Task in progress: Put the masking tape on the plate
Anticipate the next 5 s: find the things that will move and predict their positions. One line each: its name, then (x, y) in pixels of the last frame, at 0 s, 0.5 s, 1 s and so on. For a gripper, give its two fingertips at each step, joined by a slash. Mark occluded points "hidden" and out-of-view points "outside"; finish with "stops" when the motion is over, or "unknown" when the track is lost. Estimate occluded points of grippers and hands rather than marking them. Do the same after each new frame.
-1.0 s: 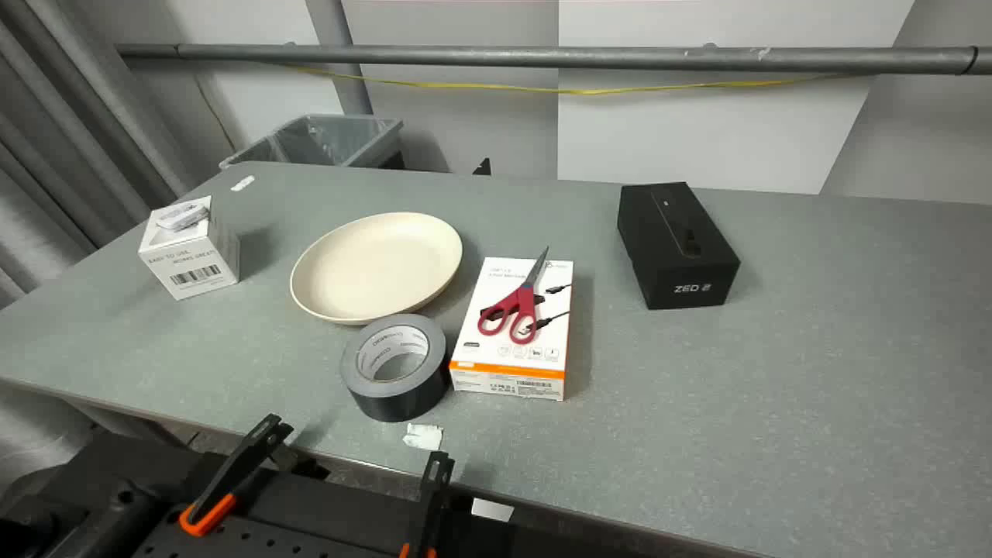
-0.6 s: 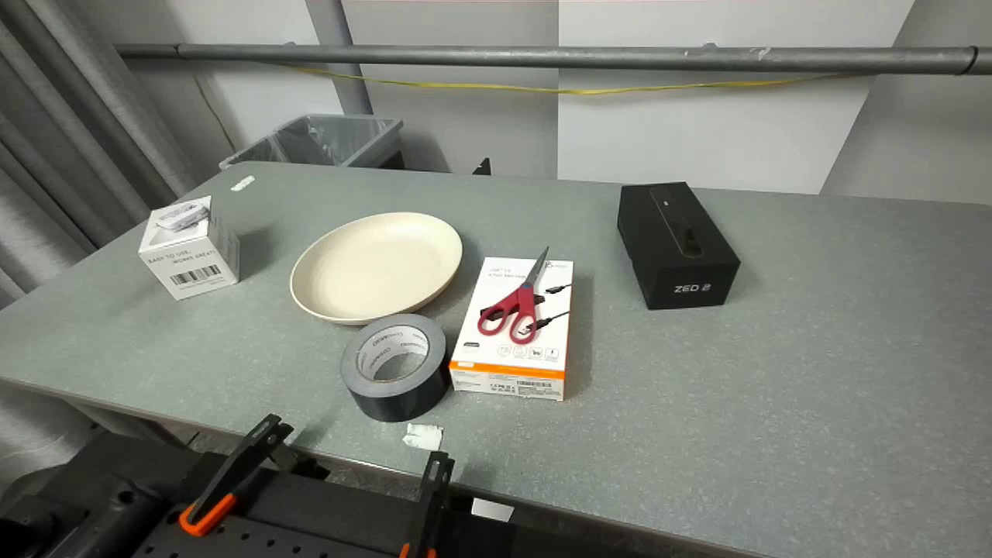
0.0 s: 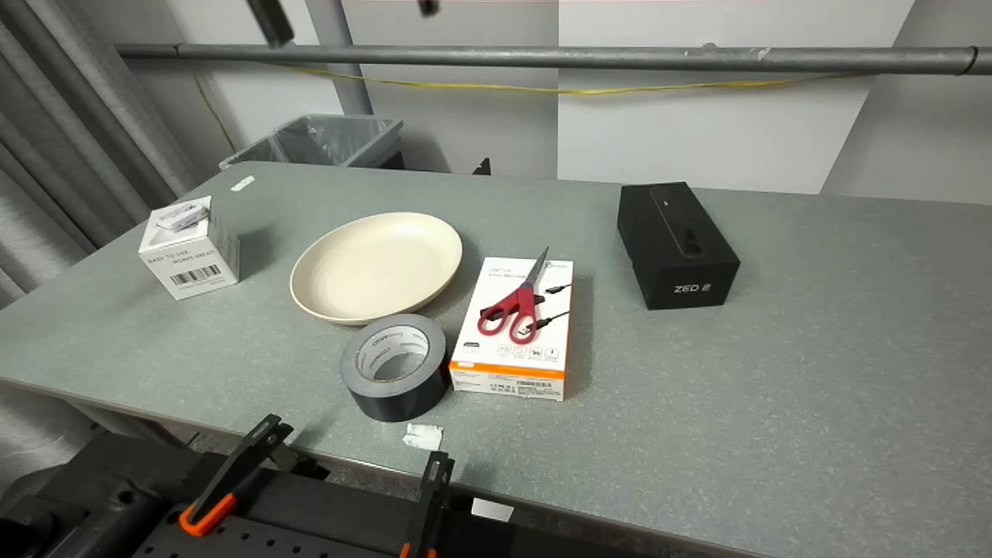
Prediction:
gray tape roll: (395, 367) (395, 367) (395, 367) (395, 367) (395, 367) (395, 367) (394, 368) (389, 376) (384, 373) (383, 298) (375, 228)
gripper: (428, 8)/(292, 39) (374, 108)/(248, 140) (381, 149)/(266, 172) (381, 266)/(289, 269) (364, 337)/(280, 334) (365, 348)/(285, 346) (368, 369)/(312, 370) (360, 372)/(341, 372) (353, 388)/(332, 389) (355, 303)/(334, 306) (350, 235)/(331, 238)

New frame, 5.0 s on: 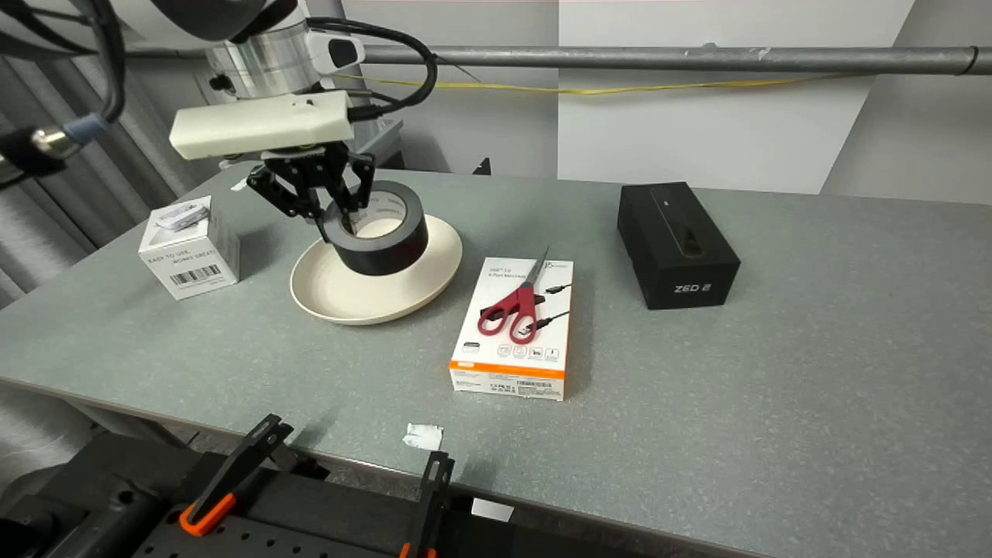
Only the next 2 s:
gray tape roll: (375, 228) (374, 234) (375, 240) (377, 247) (378, 254)
gripper: (350, 235)/(331, 238) (351, 236)/(334, 238) (357, 261)/(337, 265) (359, 260)/(306, 268) (359, 249)/(299, 258)

